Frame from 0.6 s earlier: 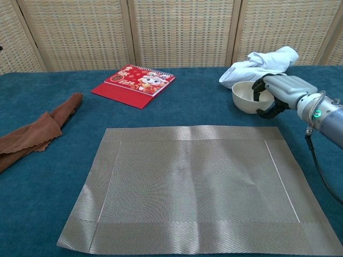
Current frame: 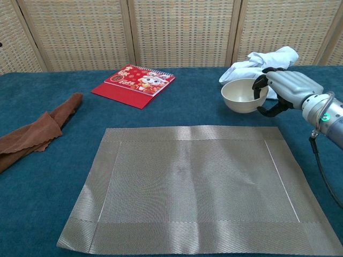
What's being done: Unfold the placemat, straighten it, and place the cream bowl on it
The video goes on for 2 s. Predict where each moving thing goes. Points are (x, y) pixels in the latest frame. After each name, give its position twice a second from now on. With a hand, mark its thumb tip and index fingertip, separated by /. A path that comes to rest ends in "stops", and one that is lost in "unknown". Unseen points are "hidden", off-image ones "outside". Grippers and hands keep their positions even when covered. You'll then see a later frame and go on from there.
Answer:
cream bowl: (244, 95) (238, 96) (210, 129) (203, 148) (206, 150)
robot hand: (258, 108)/(257, 98) (252, 111)/(251, 99) (226, 147)/(223, 134) (226, 167)/(218, 148) (246, 178)/(221, 128)

